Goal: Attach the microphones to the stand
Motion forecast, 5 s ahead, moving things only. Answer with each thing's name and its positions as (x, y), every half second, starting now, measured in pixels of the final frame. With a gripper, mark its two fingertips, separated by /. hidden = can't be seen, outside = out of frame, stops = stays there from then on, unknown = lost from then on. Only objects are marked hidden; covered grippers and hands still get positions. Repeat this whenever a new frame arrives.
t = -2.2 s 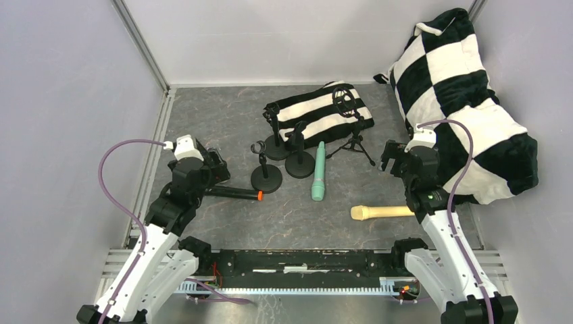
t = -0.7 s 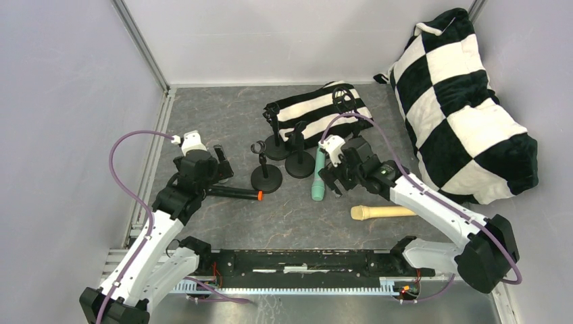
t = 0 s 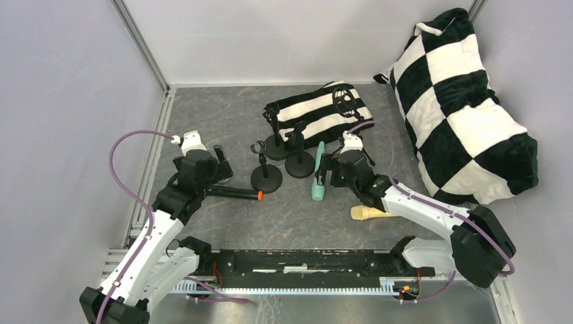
glittery black microphone with silver head: hidden hidden hidden (207, 161) (207, 161) (209, 157) (199, 129) (205, 114) (213, 121) (219, 130) (222, 135)
robot's left gripper: (200, 171)/(226, 162) (191, 177)/(215, 163) (186, 177)/(205, 160) (194, 171)/(211, 155) (200, 168)/(216, 155) (207, 162)/(214, 156) (197, 131)/(205, 124) (209, 112)/(217, 111) (221, 117)/(226, 122) (227, 129)/(231, 135) (230, 132)/(234, 139)
robot's right gripper: (317, 173)/(340, 173) (319, 174)/(342, 174) (330, 179)/(354, 176) (333, 183)/(357, 179) (335, 183)/(360, 178) (340, 182)/(365, 177) (343, 172)/(369, 165) (312, 159)/(328, 142) (257, 176)/(268, 155) (233, 167)/(245, 148) (217, 165)/(225, 151)

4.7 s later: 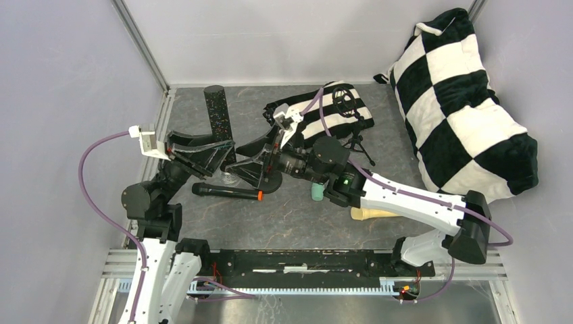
glittery black microphone with silver head: (221, 133) (223, 136) (267, 138) (289, 145) (321, 147) (328, 150) (331, 150) (330, 149) (328, 148) (324, 143) (310, 127)
robot's left gripper: (229, 131)/(233, 137) (231, 133)/(235, 140) (223, 124)/(235, 138) (221, 100)/(238, 112) (290, 124)/(310, 141) (291, 119)/(313, 138) (303, 127)/(322, 147) (307, 136)/(323, 156) (310, 144)/(322, 162) (314, 151)/(320, 161) (293, 134)/(302, 142)
robot's right gripper: (226, 167)/(236, 150) (217, 163)/(220, 157) (255, 150)/(263, 138) (303, 138)/(306, 128) (330, 138)/(332, 129) (341, 143)/(342, 136) (344, 140)/(345, 134) (343, 137)/(342, 132) (339, 137)/(339, 131) (338, 139)/(339, 129) (350, 140)/(365, 125)

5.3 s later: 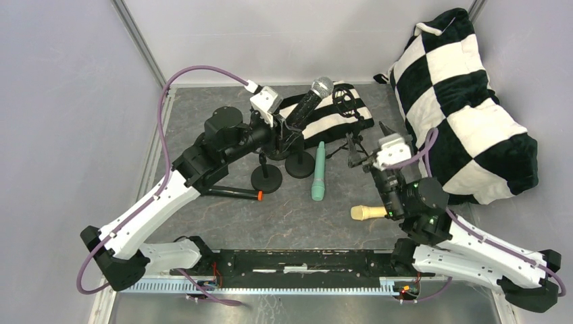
glittery black microphone with silver head: (301, 115) (307, 114) (312, 117) (318, 122) (333, 124) (362, 115) (380, 99) (377, 90) (374, 87) stops
robot's left gripper: (292, 123)/(301, 131) (300, 124)/(308, 132) (305, 123)/(312, 132) (311, 130)/(317, 139) (308, 130)/(319, 146) (287, 132)/(307, 150) (264, 143)/(287, 157) (250, 151)/(274, 163) (248, 153)/(273, 165) (248, 153)/(273, 165) (258, 138)/(284, 149)
robot's right gripper: (346, 132)/(377, 121) (326, 112)/(343, 110) (318, 109)/(323, 108) (320, 107)/(323, 106) (327, 110)/(329, 109) (372, 97)/(381, 97) (400, 81)/(410, 85) (389, 72)/(398, 74) (384, 69)/(393, 70) (382, 70)/(391, 70) (379, 72)/(389, 72)

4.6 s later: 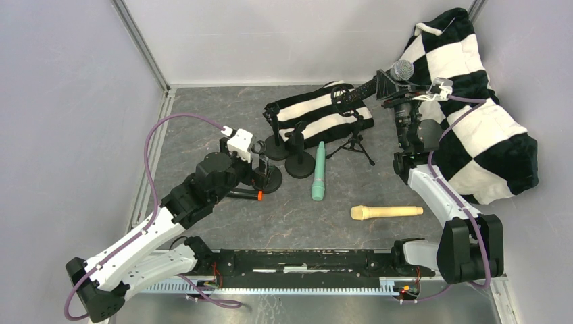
glittery black microphone with silver head: (372, 87) (372, 88) (372, 89) (372, 89) (371, 89) (368, 92) (358, 99) (353, 103) stops
robot's left gripper: (248, 153)/(273, 165) (267, 117)/(294, 125) (306, 79)/(330, 79) (324, 89)/(337, 87) (334, 92)/(336, 92) stops
robot's right gripper: (380, 70)/(390, 70) (379, 72)/(389, 72) (379, 73)/(389, 73) (379, 73)/(389, 73) (379, 73)/(388, 73) (377, 77)/(386, 77) (364, 87)/(373, 86) (354, 97)/(370, 95) (364, 104)/(387, 101) (378, 87)/(400, 87) (381, 81)/(397, 86)

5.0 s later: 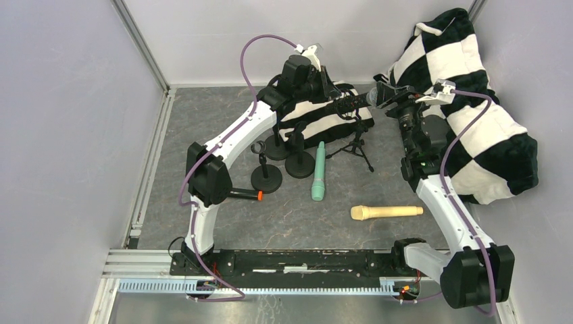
glittery black microphone with silver head: (349, 104) (343, 103) (333, 107) stops
robot's left gripper: (338, 94)/(340, 94) (336, 93)/(338, 93) (340, 95)/(342, 95) (338, 95)/(343, 95) (332, 96)/(350, 95) (295, 72)/(317, 72) (234, 121)/(257, 119) (225, 159)/(247, 153) (224, 164)/(245, 156) (223, 174)/(243, 164) (216, 193)/(234, 176)
robot's right gripper: (381, 81)/(397, 86) (375, 78)/(388, 82) (355, 90)/(367, 91) (368, 87)/(389, 88) (383, 96)/(409, 95) (371, 113)/(398, 110) (362, 129)/(386, 124) (348, 147)/(369, 141) (327, 173)/(346, 167) (317, 181)/(336, 176) (318, 183)/(337, 178)

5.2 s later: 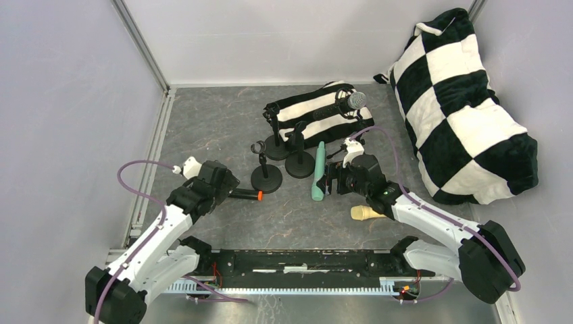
black microphone with orange end: (227, 192) (227, 192) (227, 192) (226, 192) (206, 161) (215, 136) (267, 131) (298, 141) (303, 143) (307, 144) (325, 142)
robot's left gripper: (216, 199)/(233, 181) (219, 206)/(235, 188) (220, 202)/(233, 185) (223, 196)/(229, 188) (204, 166)/(211, 158) (206, 127)/(217, 124) (266, 128)/(274, 134) (297, 140)/(304, 149) (301, 143)/(308, 151) (303, 144)/(310, 152) (287, 124)/(311, 133)
robot's right gripper: (318, 182)/(337, 178) (319, 183)/(338, 179) (321, 183)/(341, 178) (322, 182)/(342, 177) (327, 176)/(348, 172) (322, 144)/(344, 133) (307, 134)/(321, 121) (308, 123)/(318, 114) (306, 123)/(313, 116) (302, 123)/(305, 120) (332, 120)/(339, 118)

